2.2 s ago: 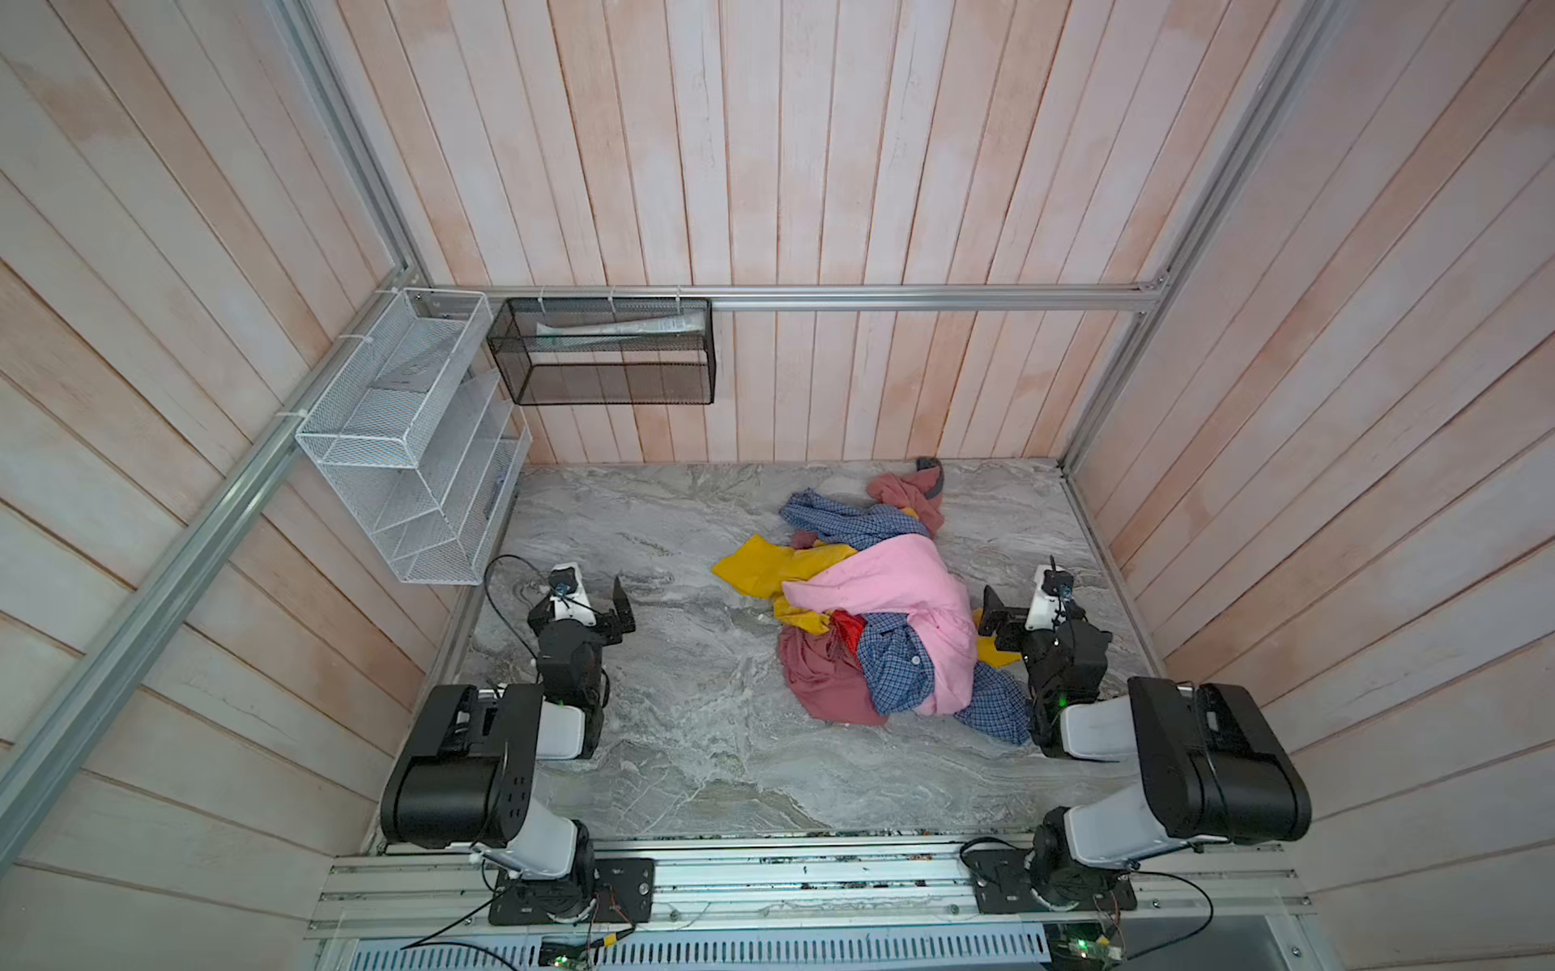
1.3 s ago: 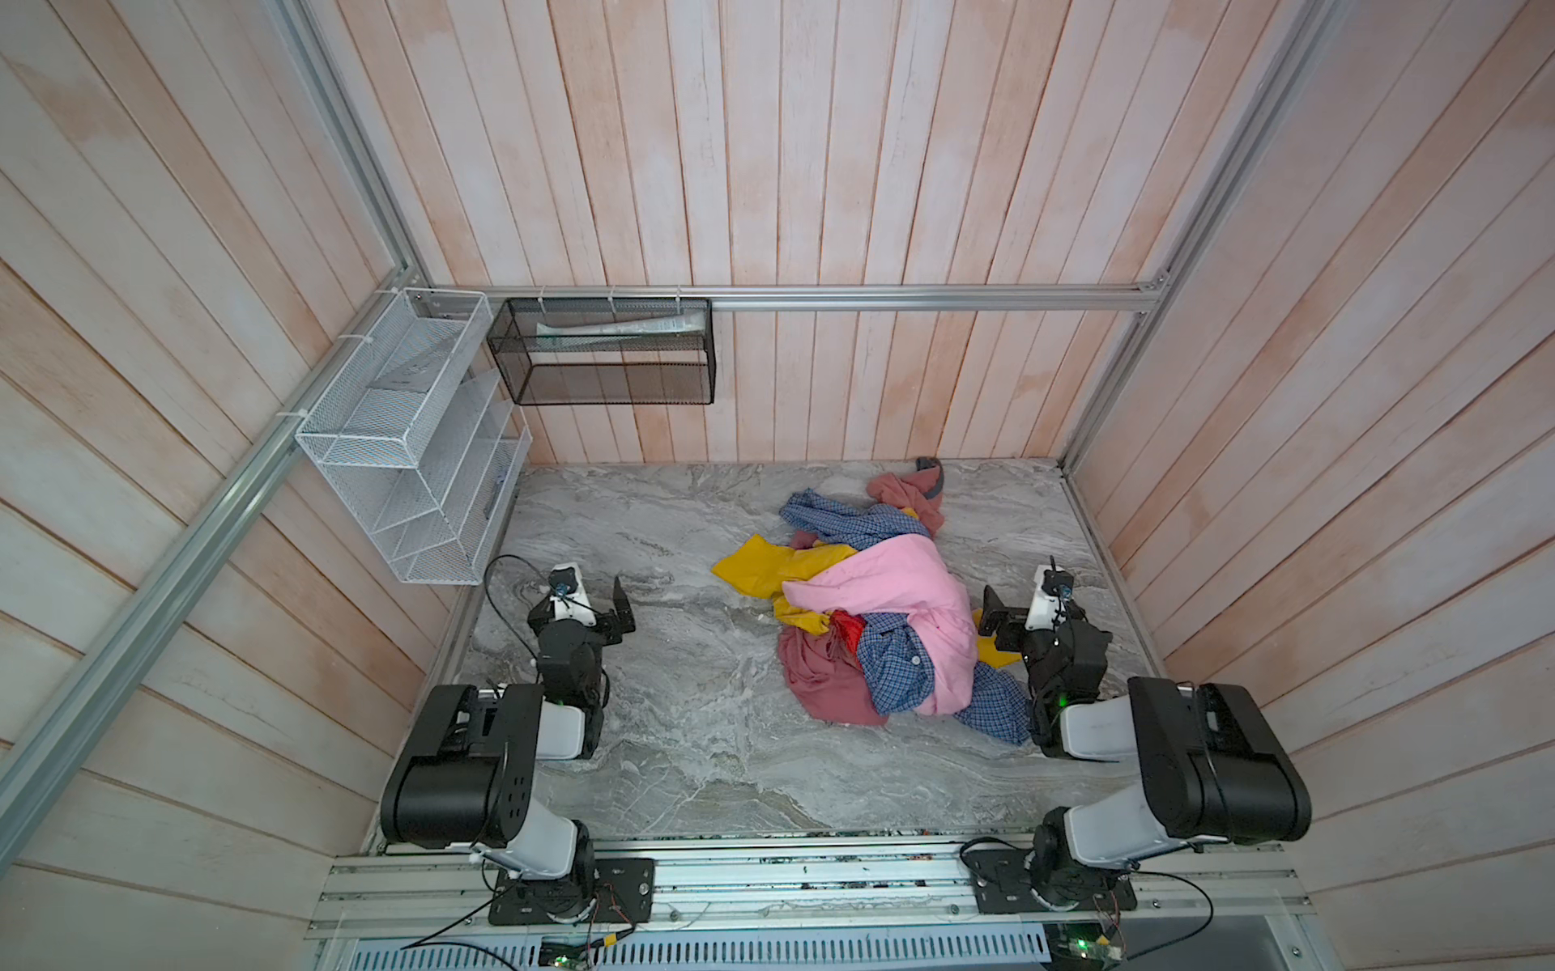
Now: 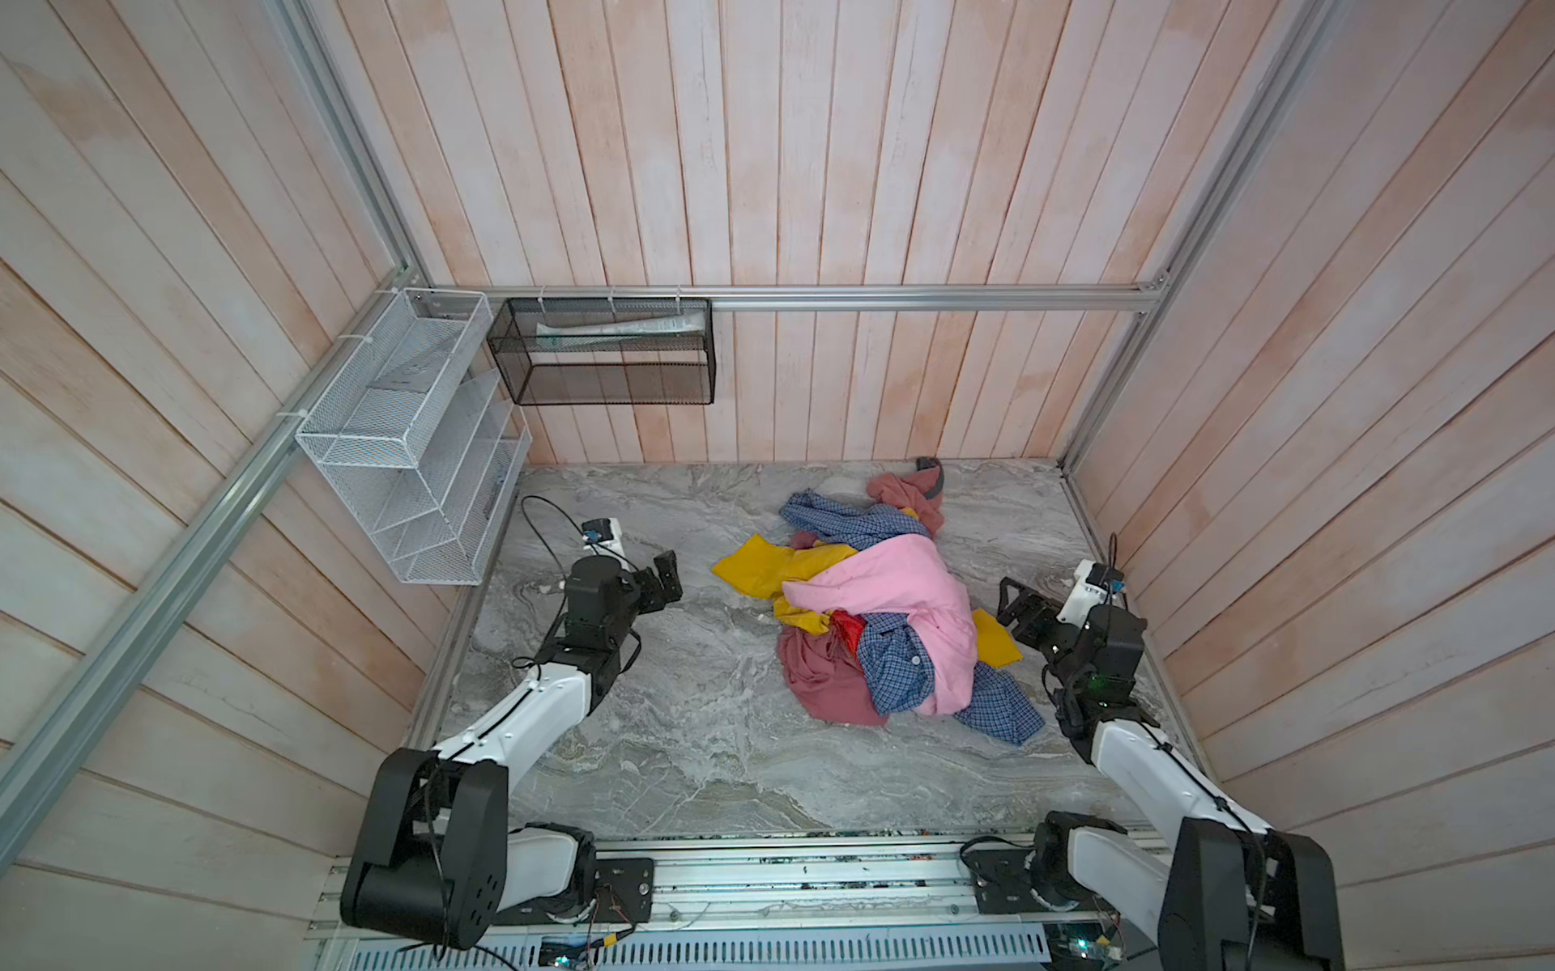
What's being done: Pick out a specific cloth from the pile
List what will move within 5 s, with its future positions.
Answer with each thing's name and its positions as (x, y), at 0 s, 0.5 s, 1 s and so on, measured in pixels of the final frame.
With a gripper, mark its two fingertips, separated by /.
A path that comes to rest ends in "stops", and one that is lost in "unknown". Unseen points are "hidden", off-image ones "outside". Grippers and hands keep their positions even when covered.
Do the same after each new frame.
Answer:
yellow cloth: (831, 590) (831, 590) (831, 590) (831, 590) (831, 590) (831, 590) (831, 590) (831, 590) (829, 580) (826, 557) (822, 516)
left gripper: (622, 549)/(673, 551) (709, 545)/(735, 558) (754, 548)/(767, 566) (764, 555)/(775, 573) (764, 549)/(769, 561) (777, 516)/(785, 530) (772, 560)/(778, 578) (776, 584)/(779, 600) (780, 557)/(782, 568) (779, 512)/(781, 519) (776, 447)/(779, 454)
right gripper: (1003, 578)/(1050, 595) (993, 591)/(1014, 623) (988, 595)/(998, 636) (985, 595)/(995, 636) (971, 597)/(983, 641) (937, 607)/(956, 653) (937, 608)/(956, 654) (939, 606)/(957, 652) (931, 598)/(948, 642) (923, 591)/(938, 633) (930, 590)/(942, 630)

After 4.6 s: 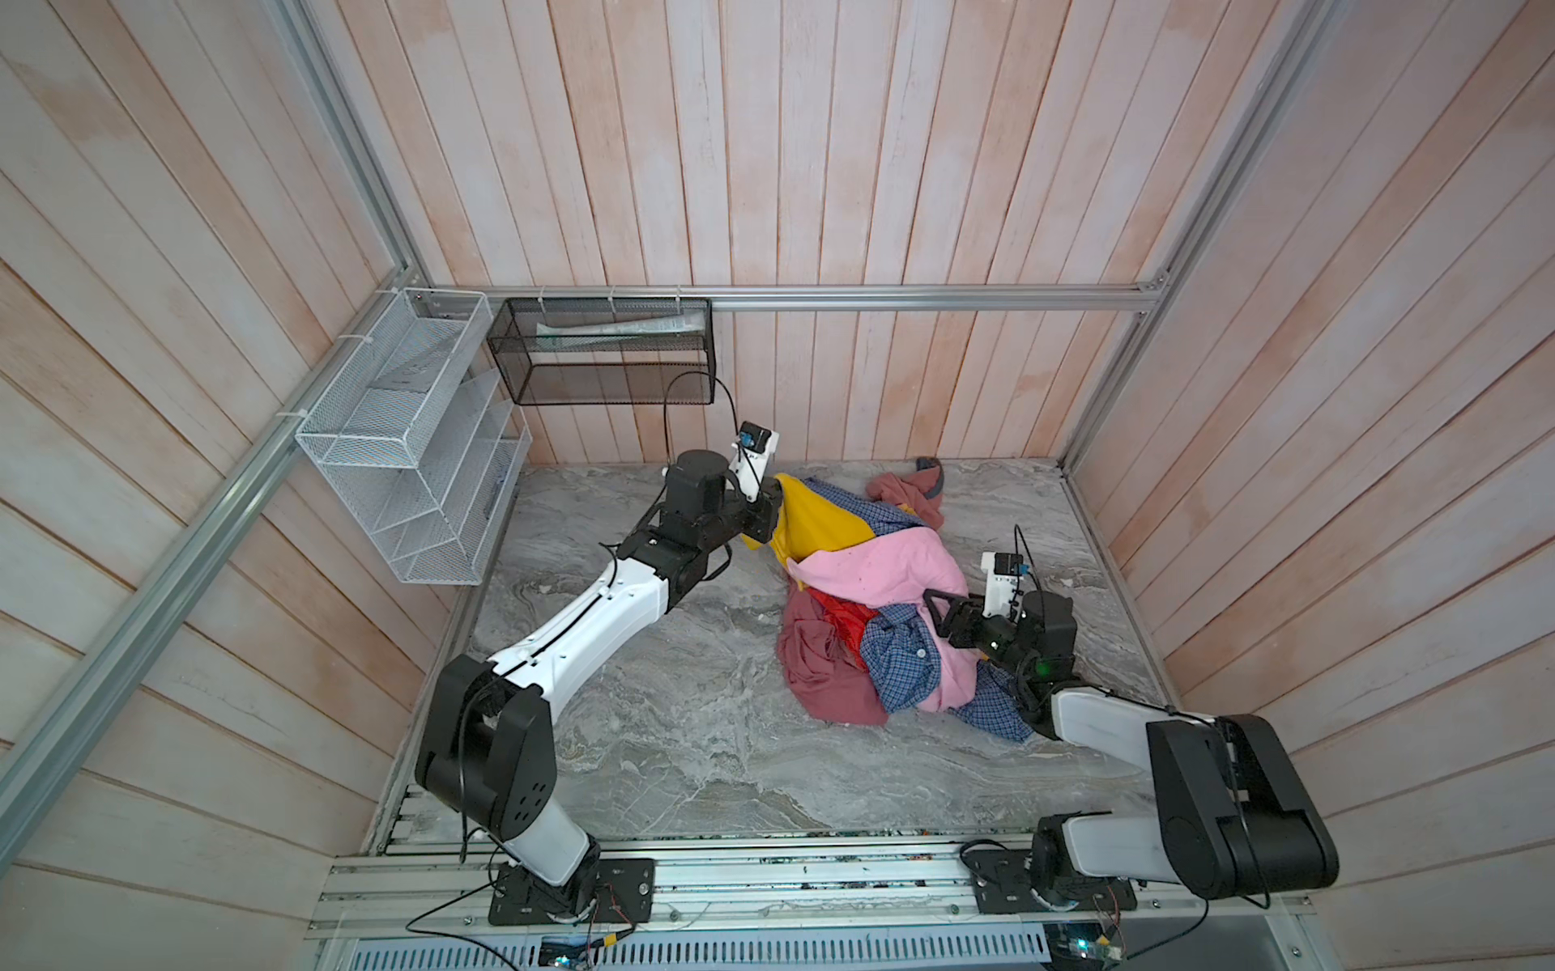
yellow cloth: (826, 539) (821, 508) (799, 512) (808, 517) (815, 524) (811, 540) (808, 553) (813, 531) (807, 511) (799, 492) (805, 488)
bright red cloth: (845, 619) (831, 614) (790, 621) stops
dusty rose cloth: (826, 651) (806, 643) (753, 643) stops
left gripper: (777, 485)/(780, 493) (776, 433)/(778, 440) (770, 401)/(773, 408) (803, 409)/(806, 416) (821, 419)/(823, 426) (822, 447)/(825, 459) (810, 474)/(818, 495) (770, 518)/(788, 531) (757, 558)/(776, 566) (769, 566)/(790, 581) (793, 540)/(812, 558)
right gripper: (926, 590)/(938, 631) (931, 590)/(943, 629) (938, 592)/(950, 631) (941, 594)/(954, 633) (904, 578)/(925, 618) (832, 562)/(859, 599) (796, 547)/(818, 574) (826, 524)/(835, 538) (833, 501)/(837, 511) (833, 478)/(837, 488) (839, 483)/(842, 493)

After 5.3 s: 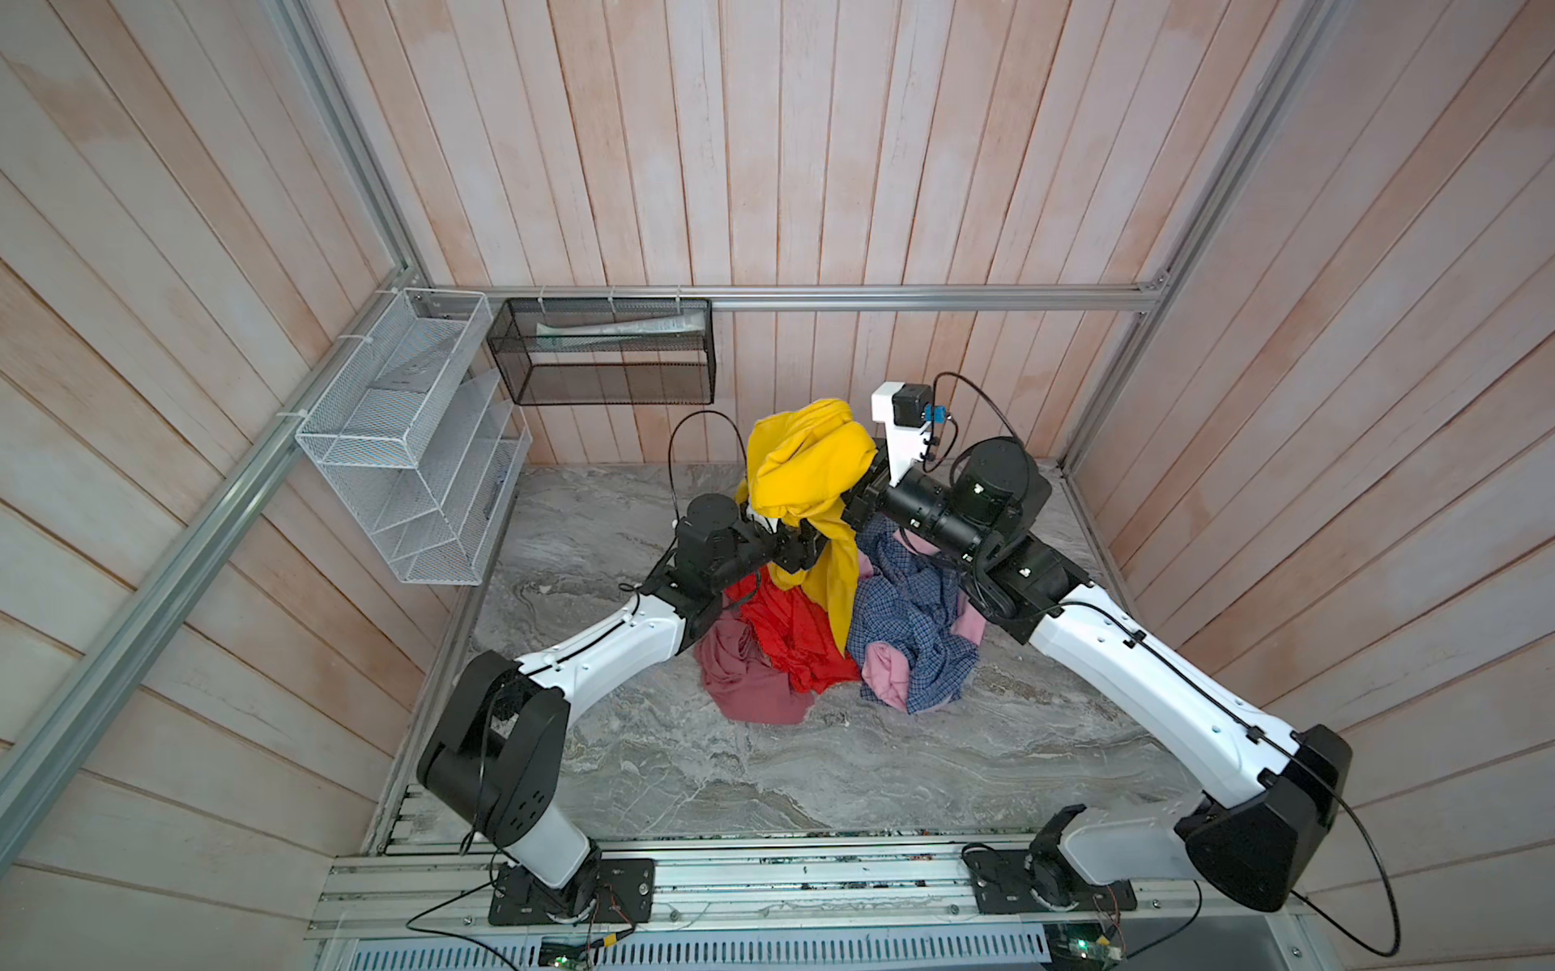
yellow cloth: (812, 490) (818, 495) (814, 518) (748, 517) (728, 522) (643, 574) (625, 609) (622, 614) (628, 618) (644, 617) (664, 621)
light pink cloth: (909, 614) (906, 619) (906, 619) (906, 619) (906, 619) (906, 619) (915, 612) (916, 612) (940, 604) (961, 600) (962, 600)
blue checkered cloth: (904, 597) (899, 595) (894, 588) (892, 583) (892, 583) (892, 583) (892, 576) (892, 575) (915, 565) (934, 558) (935, 558)
bright red cloth: (790, 619) (790, 619) (790, 619) (790, 619) (790, 619) (790, 619) (787, 617) (787, 614) (821, 608) (847, 604) (848, 604)
dusty rose cloth: (748, 643) (748, 643) (748, 643) (748, 643) (748, 643) (748, 643) (748, 643) (748, 643) (782, 641) (807, 638) (807, 638)
salmon cloth with grey trim: hidden hidden hidden (819, 510) (819, 510) (819, 510) (819, 510) (819, 510) (837, 506) (853, 502) (853, 502)
left gripper: (807, 522)/(824, 539) (793, 495)/(801, 502) (776, 491)/(781, 498) (721, 472)/(726, 479) (685, 475)/(692, 480) (610, 517)/(617, 519) (578, 560)/(585, 560) (571, 568)/(578, 568) (579, 568)/(586, 568) (603, 558)/(610, 559) (630, 565)/(637, 568)
right gripper: (843, 493)/(845, 502) (861, 516)/(864, 525) (865, 537)/(872, 556) (831, 543)/(854, 588) (824, 551)/(853, 599) (808, 569)/(837, 613) (716, 598)/(745, 628) (705, 629)/(731, 651) (750, 615)/(768, 638) (776, 602)/(796, 630) (778, 589)/(800, 623)

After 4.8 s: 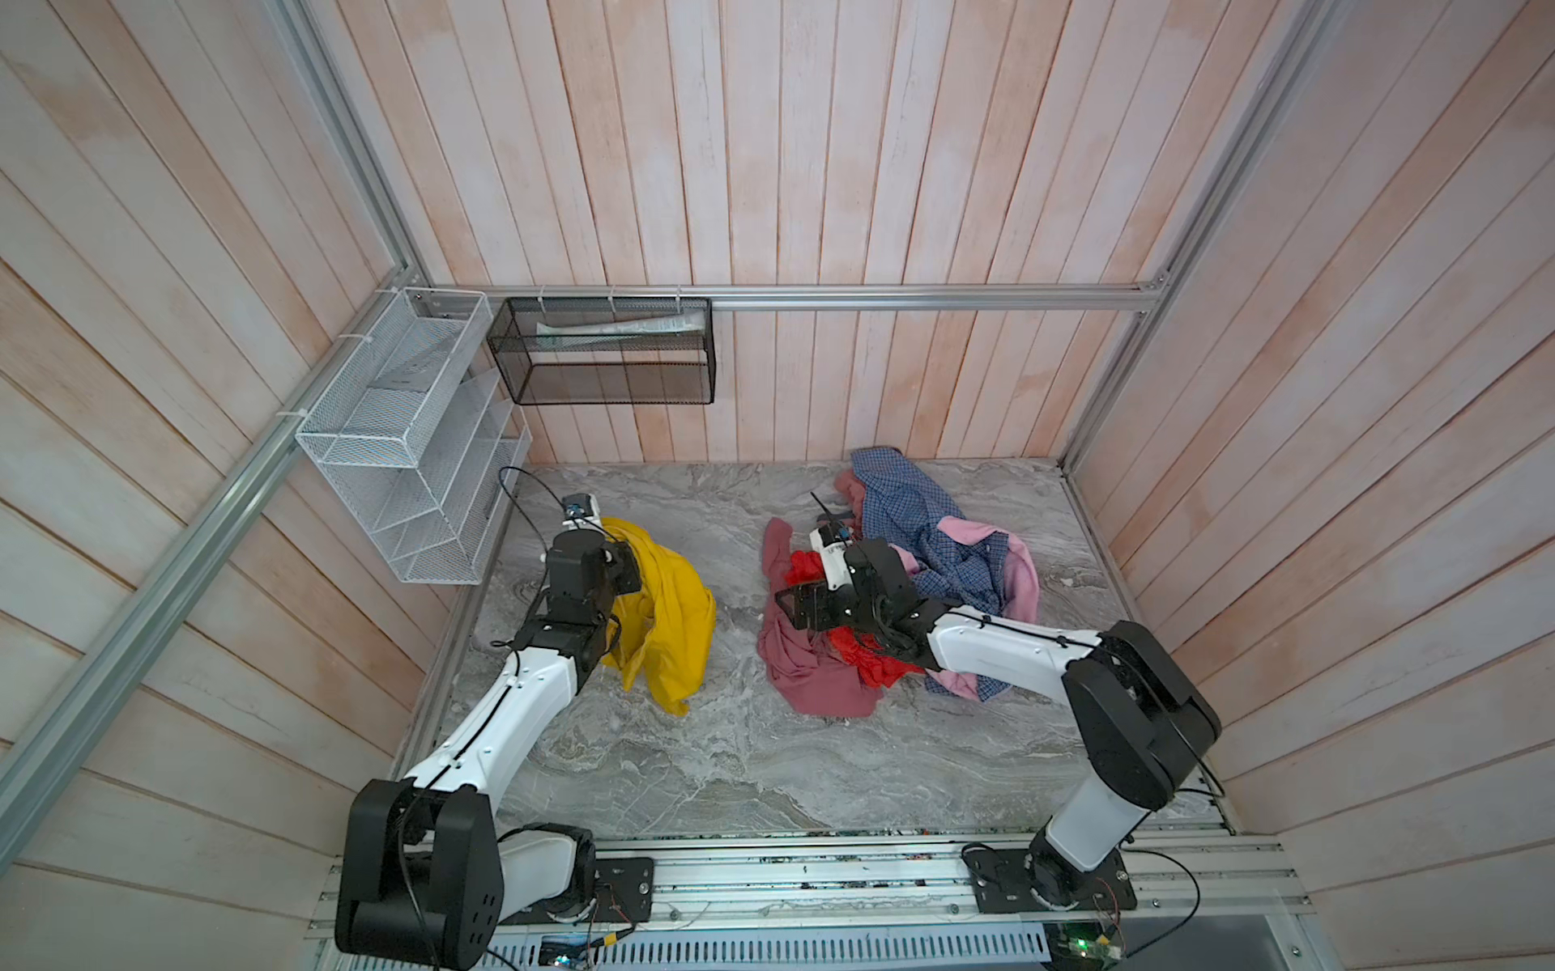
yellow cloth: (656, 612) (677, 634) (687, 652) (682, 650) (674, 640) (671, 639) (671, 635) (663, 616) (654, 600) (653, 591) (663, 570)
left gripper: (622, 546)/(629, 549) (641, 593)/(648, 597) (650, 620)/(662, 625) (620, 573)/(650, 574) (609, 536)/(652, 536) (679, 599)/(712, 613) (718, 676)/(728, 696) (723, 636)/(727, 649) (679, 566)/(686, 574) stops
right gripper: (775, 595)/(797, 626) (784, 581)/(806, 618) (808, 569)/(828, 610) (822, 567)/(842, 609) (828, 569)/(847, 612) (841, 572)/(858, 614) (847, 573)/(866, 616) (855, 573)/(873, 617) (859, 575)/(877, 618) (864, 579)/(879, 623) (877, 578)/(889, 622)

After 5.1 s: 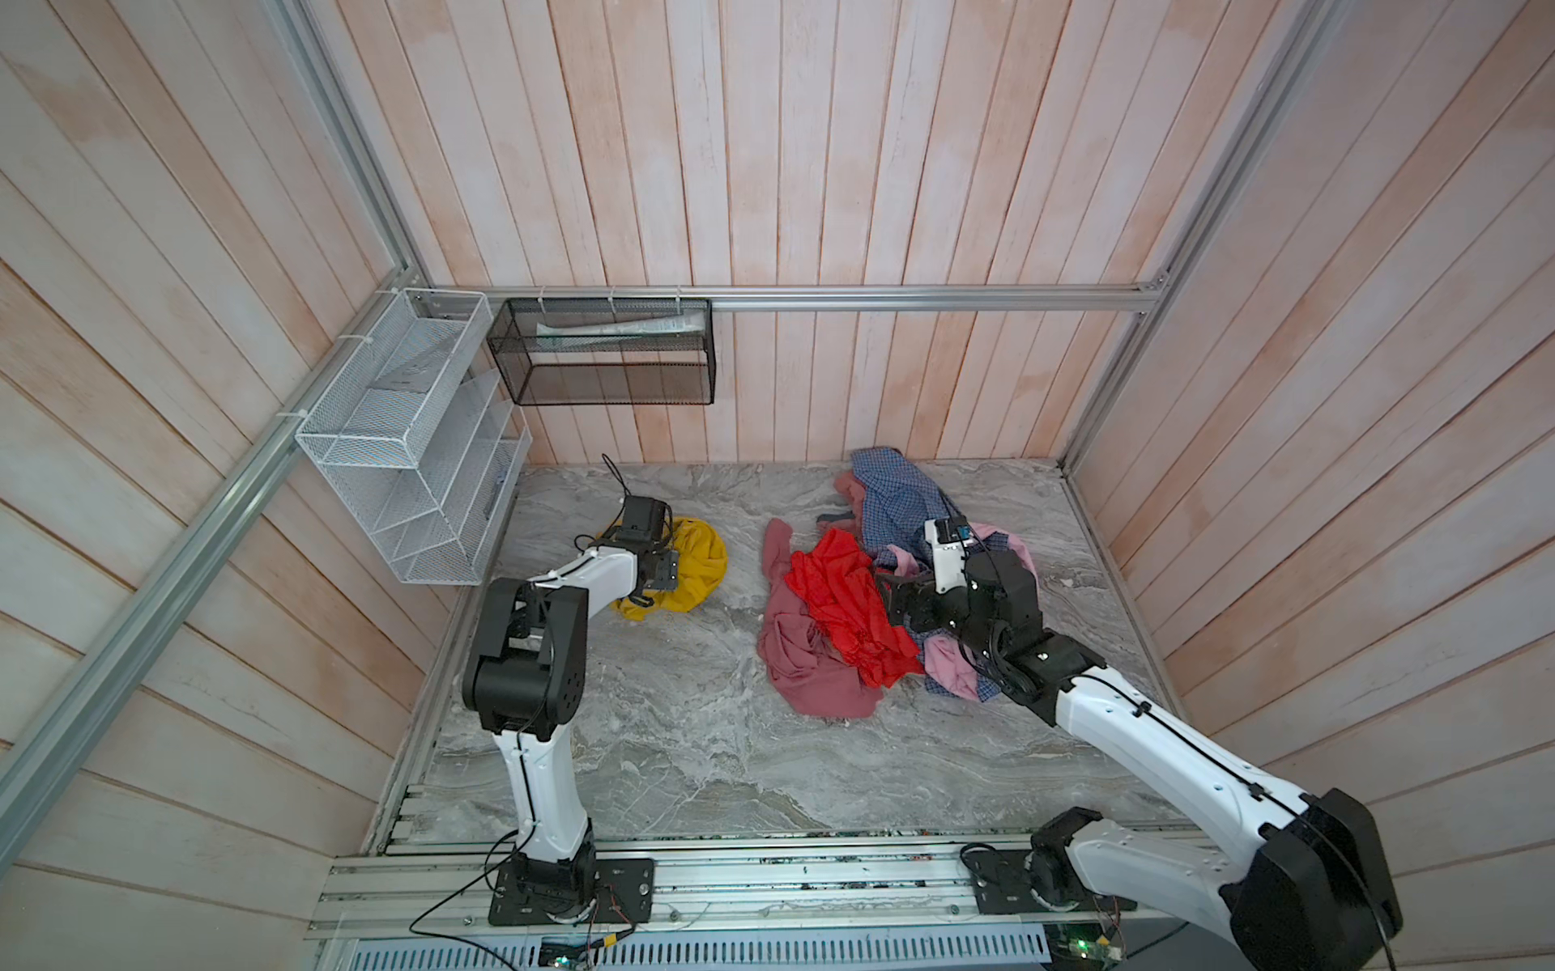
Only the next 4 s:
yellow cloth: (666, 566) (627, 536) (616, 519) stops
left gripper: (668, 563)/(675, 570) (622, 534)/(629, 541) (610, 514)/(619, 523) (614, 508)/(627, 528) (620, 499)/(638, 530) (608, 495)/(633, 522) (595, 535)/(641, 547) (577, 583)/(636, 583) (557, 584)/(619, 583)
right gripper: (880, 578)/(892, 621) (889, 575)/(901, 619) (898, 575)/(907, 619) (905, 571)/(915, 615) (924, 563)/(936, 609) (950, 565)/(961, 611) (980, 601)/(1003, 639) (984, 634)/(1029, 640) (986, 615)/(1037, 613)

